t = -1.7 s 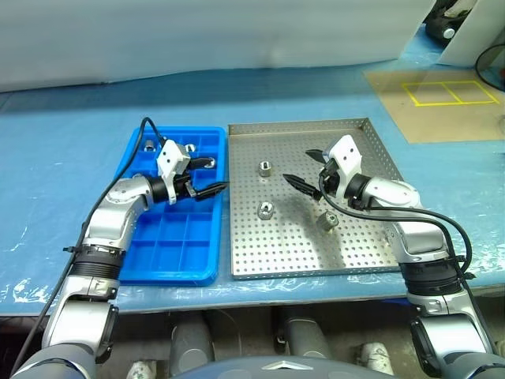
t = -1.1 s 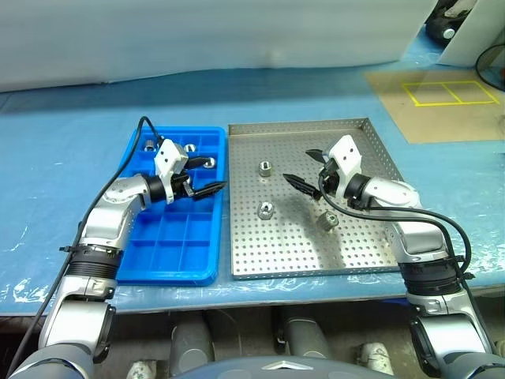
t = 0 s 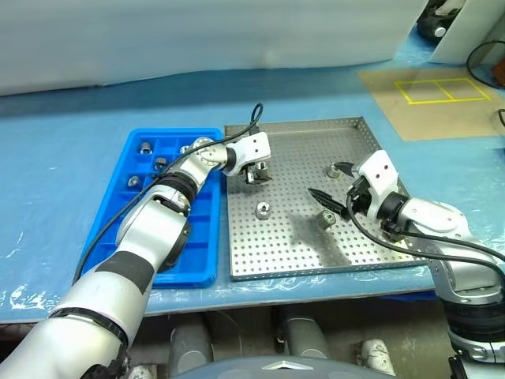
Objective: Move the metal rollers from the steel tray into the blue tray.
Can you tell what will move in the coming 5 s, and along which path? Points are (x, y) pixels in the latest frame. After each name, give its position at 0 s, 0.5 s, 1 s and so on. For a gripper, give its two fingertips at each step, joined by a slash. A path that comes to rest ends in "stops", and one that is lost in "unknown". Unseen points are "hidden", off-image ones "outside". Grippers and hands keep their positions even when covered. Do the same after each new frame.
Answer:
metal roller: (261, 169) (256, 170) (252, 171) (247, 171) (218, 170) (188, 170) (153, 183) (128, 206) (135, 211) (144, 215) hidden
metal roller: (263, 211) (259, 210) (255, 210) (252, 209) (261, 210) (271, 211) (280, 212) (284, 212) (284, 211) (279, 210) (268, 209)
metal roller: (325, 220) (321, 218) (316, 216) (312, 214) (322, 219) (331, 225) (337, 228) hidden hidden hidden (327, 220)
metal roller: (334, 170) (329, 168) (324, 166) (320, 165) hidden hidden hidden (365, 180) (364, 179) (364, 178) hidden
metal roller: hidden hidden hidden (347, 191) (362, 197) (377, 204) (388, 210) (392, 213) (392, 213) (384, 209) (367, 202)
metal roller: (395, 232) (389, 228) (384, 225) (380, 222) (395, 231) (410, 239) (421, 248) (424, 253) (423, 252) (416, 247) (401, 236)
left gripper: (263, 161)/(272, 179) (259, 163)/(268, 178) (255, 164)/(263, 178) (252, 166)/(259, 176) (224, 162)/(232, 175) (197, 159)/(204, 175) (163, 170)/(171, 187) (136, 193)/(147, 207) (137, 191)/(152, 206) (168, 178)/(184, 200) (242, 168)/(248, 196)
right gripper: (332, 164)/(308, 189) (336, 163)/(310, 187) (340, 162)/(313, 186) (342, 161)/(314, 185) (290, 153)/(271, 183) (237, 145)/(228, 181) (196, 145)/(196, 184) (187, 150)/(189, 189) (199, 148)/(197, 186) (226, 150)/(221, 186) (285, 155)/(272, 188)

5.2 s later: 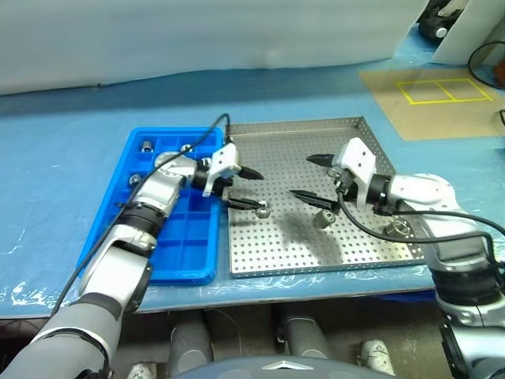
metal roller: hidden hidden (111, 235) hidden hidden (134, 219) (143, 213) hidden hidden (141, 212) hidden
metal roller: (263, 209) (260, 208) (256, 208) (258, 185) (229, 178) (179, 184) (151, 206) (170, 193) (172, 191) (174, 191) hidden
metal roller: (324, 219) (320, 217) (316, 216) (316, 216) (316, 216) (337, 226) (342, 230) (341, 230) (341, 228) (339, 227) (329, 221)
metal roller: (334, 170) (329, 168) (324, 166) (324, 166) hidden hidden (365, 179) hidden hidden hidden hidden
metal roller: hidden hidden (350, 194) hidden hidden hidden (392, 212) (391, 212) hidden hidden (367, 201)
metal roller: (396, 230) (391, 227) (385, 225) (386, 225) (384, 226) hidden (424, 251) (423, 249) (422, 247) (421, 246) hidden
left gripper: (264, 178)/(267, 207) (264, 189)/(265, 214) (264, 201)/(263, 220) (267, 178)/(267, 196) (238, 170)/(241, 187) (185, 174)/(193, 190) (158, 196)/(170, 209) (174, 184)/(185, 196) (173, 174)/(189, 188) (206, 158)/(222, 178) (271, 162)/(278, 188)
right gripper: (306, 159)/(290, 191) (314, 162)/(294, 193) (321, 166)/(298, 196) (313, 159)/(292, 190) (283, 149)/(268, 182) (230, 148)/(227, 185) (211, 158)/(212, 196) (217, 158)/(216, 195) (225, 157)/(223, 193) (239, 155)/(234, 190) (291, 157)/(276, 189)

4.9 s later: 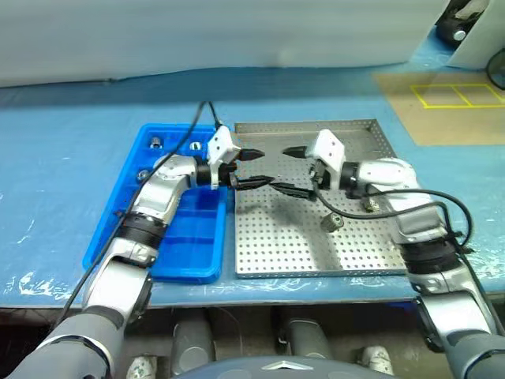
metal roller: hidden (110, 235) (106, 240) (101, 246) (95, 252) (95, 251) (116, 235) (139, 217) hidden hidden (144, 212)
metal roller: hidden (142, 208) (138, 211) (132, 215) (126, 219) (127, 219) (133, 216) hidden hidden hidden (175, 190)
metal roller: (332, 223) (315, 216) (311, 213) (308, 211) (304, 209) (286, 192) (242, 174) (200, 183) (192, 188) (172, 199) (139, 233)
metal roller: hidden (324, 165) (319, 164) (313, 162) (307, 160) (307, 160) (312, 162) hidden (370, 178) hidden (366, 179)
metal roller: (371, 204) (351, 193) (347, 189) (342, 186) (336, 183) (333, 182) hidden hidden (394, 211) stops
metal roller: hidden hidden hidden (374, 215) (367, 211) (369, 212) (375, 216) hidden (426, 250) stops
left gripper: (265, 154)/(275, 178) (294, 195)/(291, 224) (308, 198)/(310, 226) (316, 202)/(321, 226) (312, 202)/(317, 220) (296, 185)/(300, 202) (254, 167)/(260, 184) (210, 173)/(220, 190) (201, 176)/(212, 194) (182, 188)/(193, 204) (149, 220)/(161, 236)
right gripper: (282, 152)/(268, 184) (326, 177)/(305, 207) (342, 180)/(317, 208) (353, 182)/(325, 208) (353, 179)/(325, 205) (333, 167)/(309, 195) (282, 153)/(267, 185) (234, 152)/(229, 187) (224, 157)/(221, 193) (225, 157)/(222, 193) (211, 161)/(210, 197)

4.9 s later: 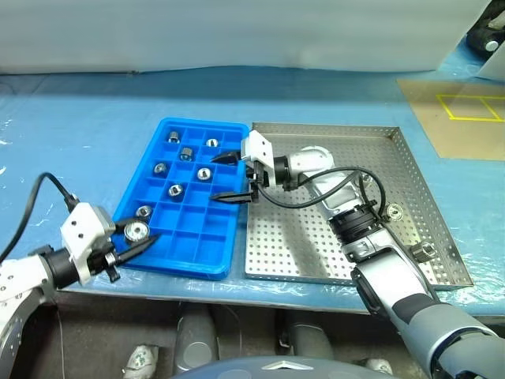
metal roller: (144, 212) (145, 212) (146, 211) (147, 211) (148, 210) hidden (122, 226) (123, 225) (124, 225) hidden hidden
metal roller: (175, 190) (176, 190) (178, 189) (178, 189) (179, 189) hidden hidden hidden hidden (153, 200) (165, 195)
metal roller: (137, 231) (148, 237) (159, 243) (160, 241) (161, 240) hidden hidden hidden hidden (139, 257) (149, 250)
metal roller: (365, 179) (367, 180) (368, 180) (368, 180) hidden hidden (335, 169) (334, 167) (335, 167) (307, 156) (256, 169)
metal roller: (392, 212) (394, 212) (395, 213) (395, 213) hidden hidden (359, 199) (360, 200) (361, 201) hidden hidden
metal roller: (423, 251) (425, 252) (426, 253) (426, 253) hidden (397, 234) (391, 231) hidden hidden hidden hidden
left gripper: (148, 220)/(160, 235) (153, 220)/(166, 238) (157, 220)/(173, 241) (164, 189)/(186, 217) (214, 150)/(232, 181) (274, 141)/(283, 175) (285, 150)/(291, 186) (280, 154)/(288, 189) (277, 153)/(285, 188) (252, 160)/(258, 195) (200, 162)/(213, 195)
right gripper: (210, 161)/(209, 197) (213, 161)/(212, 197) (216, 162)/(215, 197) (222, 161)/(220, 196) (262, 153)/(253, 186) (318, 151)/(299, 170) (333, 159)/(313, 165) (336, 158)/(318, 166) (335, 159)/(322, 167) (299, 146)/(287, 155) (240, 160)/(235, 174)

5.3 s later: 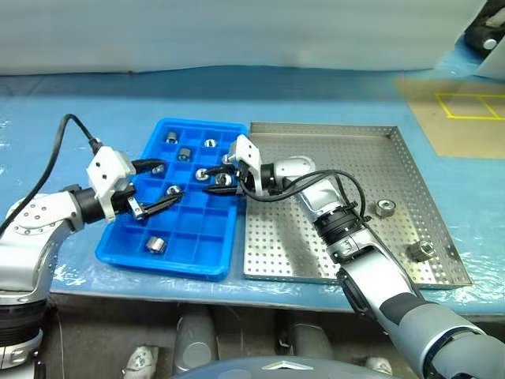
metal roller: hidden hidden (142, 212) hidden (111, 235) (114, 233) (114, 234) (112, 235) hidden hidden (137, 217)
metal roller: (174, 191) (174, 191) (174, 191) hidden (142, 207) (144, 206) hidden hidden hidden hidden (169, 194)
metal roller: (223, 180) (224, 191) (223, 197) (208, 199) hidden (194, 205) (194, 205) (193, 206) (195, 205) (207, 201) (216, 199)
metal roller: (384, 208) (385, 209) (388, 208) hidden (348, 189) (351, 185) (350, 185) (344, 181) (320, 179) (254, 179) (206, 190)
metal roller: (421, 251) (421, 251) (421, 250) (402, 238) (382, 224) (386, 226) (385, 226) (383, 226) (386, 228) (404, 239) (417, 247)
left gripper: (166, 162)/(184, 193) (168, 161)/(187, 193) (192, 157)/(208, 189) (276, 154)/(283, 190) (297, 164)/(300, 201) (282, 167)/(287, 202) (278, 167)/(283, 203) (274, 167)/(279, 203) (255, 167)/(262, 202) (199, 167)/(214, 200) (156, 174)/(176, 207)
right gripper: (204, 172)/(202, 189) (208, 180)/(206, 197) (221, 162)/(215, 184) (312, 157)/(297, 175) (370, 184)/(347, 195) (365, 182)/(343, 192) (359, 181)/(340, 191) (352, 178)/(336, 187) (329, 175)/(314, 186) (259, 171)/(250, 189) (208, 179)/(206, 200)

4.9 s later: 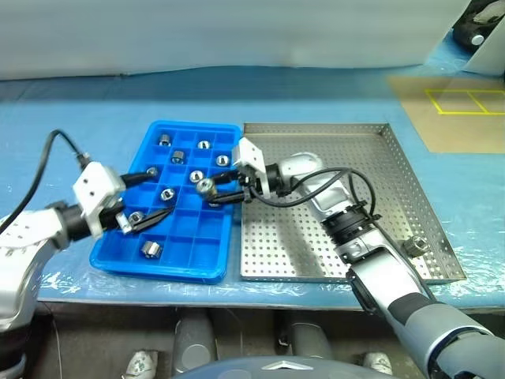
metal roller: (136, 218) (142, 214) (149, 209) (142, 214) (117, 231) (106, 241) (106, 242) (107, 241) (108, 240) hidden hidden
metal roller: (167, 195) (174, 192) (180, 188) (174, 192) (148, 204) (137, 211) (137, 212) (138, 211) (139, 211) hidden hidden
metal roller: (151, 249) (157, 245) (162, 240) (165, 237) hidden hidden hidden hidden hidden hidden (136, 263)
metal roller: (215, 200) (220, 198) (226, 196) (229, 195) hidden hidden hidden hidden hidden hidden (197, 204)
metal roller: (207, 188) (203, 200) (200, 212) (196, 214) hidden hidden hidden hidden hidden hidden (167, 231)
metal roller: (416, 246) (422, 251) (428, 256) (419, 250) (390, 228) (379, 218) (378, 219) (381, 217) (369, 210) (335, 194) (300, 178)
left gripper: (155, 174)/(174, 208) (163, 173)/(181, 207) (170, 171)/(188, 206) (213, 170)/(226, 205) (281, 178)/(283, 216) (295, 189)/(295, 228) (292, 196)/(295, 235) (289, 197)/(293, 236) (280, 192)/(285, 230) (260, 180)/(267, 218) (240, 169)/(249, 206)
right gripper: (208, 178)/(206, 199) (207, 180)/(206, 203) (206, 182)/(205, 208) (259, 174)/(253, 199) (360, 188)/(339, 205) (408, 207)/(380, 221) (396, 201)/(373, 216) (386, 202)/(368, 218) (366, 201)/(350, 218) (331, 186)/(318, 202) (295, 170)/(286, 186)

